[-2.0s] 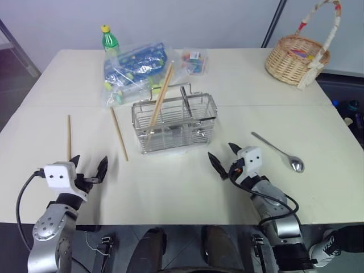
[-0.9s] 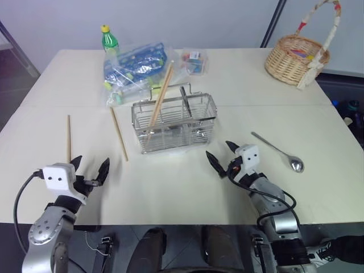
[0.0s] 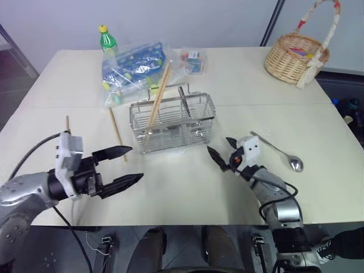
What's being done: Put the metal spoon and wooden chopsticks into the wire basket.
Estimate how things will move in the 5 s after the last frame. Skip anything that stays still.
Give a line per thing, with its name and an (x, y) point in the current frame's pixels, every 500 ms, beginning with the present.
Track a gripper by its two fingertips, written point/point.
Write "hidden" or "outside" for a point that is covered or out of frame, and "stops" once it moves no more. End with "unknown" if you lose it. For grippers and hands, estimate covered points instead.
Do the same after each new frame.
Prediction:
metal spoon: (280, 152) (280, 152) (280, 152) (280, 152) (280, 152) (277, 140) (275, 128) (271, 104) (240, 89) (210, 74) (192, 73)
left gripper: (133, 148)/(144, 174) (151, 148)/(160, 174) (158, 149)/(168, 175) (159, 149)/(170, 175) (160, 151)/(172, 177) (162, 146)/(174, 172) (165, 141)/(176, 168) (164, 136)/(176, 163) (153, 133)/(167, 159) (141, 130)/(157, 154) (131, 126)/(149, 148)
right gripper: (207, 146)/(226, 137) (244, 129)/(267, 121) (269, 155)/(288, 143) (272, 158)/(288, 146) (271, 159)/(285, 148) (272, 145)/(281, 137) (272, 131)/(277, 127) (270, 107)/(273, 104) (239, 94)/(243, 92) (209, 81)/(213, 80) (189, 75)/(195, 74)

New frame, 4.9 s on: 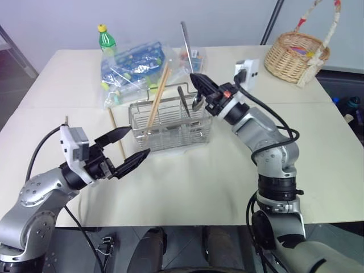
metal spoon: (191, 67) (199, 95) (204, 106) stops
wooden chopstick: (69, 144) (69, 144) (69, 144) (69, 144) (69, 144) hidden hidden (69, 144) (69, 144) (69, 144) (72, 118)
left gripper: (132, 127)/(150, 149) (126, 122)/(146, 143) (88, 111)/(113, 126) (64, 115)/(90, 118) (77, 125)/(102, 122) (77, 119)/(102, 115) (61, 123)/(92, 118) (43, 139)/(77, 130) (47, 142)/(81, 135) (47, 143)/(80, 137) (56, 120)/(80, 116)
right gripper: (190, 75)/(194, 73) (184, 79)/(199, 75) (197, 87)/(216, 75) (217, 122)/(234, 102) (224, 153)/(239, 127) (223, 160)/(238, 131) (220, 158)/(233, 129) (218, 172)/(229, 142) (218, 167)/(230, 134) (217, 161)/(231, 130) (217, 157)/(231, 127)

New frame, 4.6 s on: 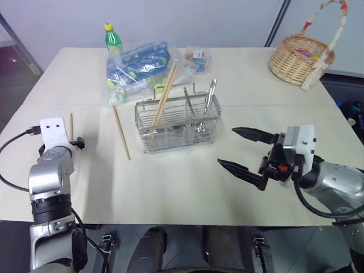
wooden chopstick: (69, 144) (73, 112) (77, 79) (84, 43) (120, 46) (156, 49) (155, 57) (158, 101) stops
left gripper: (47, 143)/(79, 138) (58, 114)/(80, 111) (68, 84)/(81, 84) (81, 48)/(86, 49) (117, 51)/(122, 53) (153, 55)/(157, 56) (151, 67)/(155, 68) (146, 65)/(162, 69) (62, 62)/(86, 53) (64, 104)/(90, 96) (88, 130)/(114, 121)
right gripper: (217, 159)/(231, 129) (216, 156)/(231, 126) (216, 154)/(231, 123) (214, 151)/(230, 121) (211, 148)/(228, 119) (209, 146)/(226, 118) (206, 145)/(225, 117) (207, 143)/(225, 116) (212, 149)/(228, 117) (221, 157)/(234, 124) (221, 157)/(236, 126)

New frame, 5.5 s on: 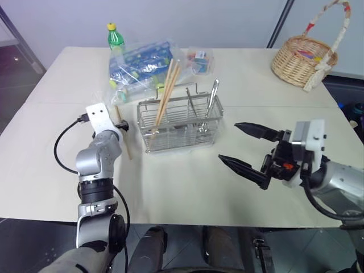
wooden chopstick: (119, 134) (119, 135) (118, 135) (89, 126) (85, 43) (113, 43) (148, 47) (150, 75) (150, 90) stops
left gripper: (99, 130)/(124, 121) (106, 133)/(122, 127) (114, 135)/(119, 134) (86, 118)/(91, 117) (81, 23)/(87, 24) (106, 22)/(110, 21) (146, 35)/(150, 34) (145, 55)/(152, 56) (137, 63)/(149, 70) (130, 69)/(144, 83) (130, 81)/(143, 98)
right gripper: (218, 155)/(234, 125) (218, 151)/(234, 121) (217, 147)/(234, 117) (222, 148)/(239, 118) (219, 160)/(233, 128) (211, 151)/(227, 121) (207, 151)/(224, 122) (208, 150)/(225, 120) (207, 150)/(222, 119) (208, 151)/(219, 119) (208, 154)/(218, 121)

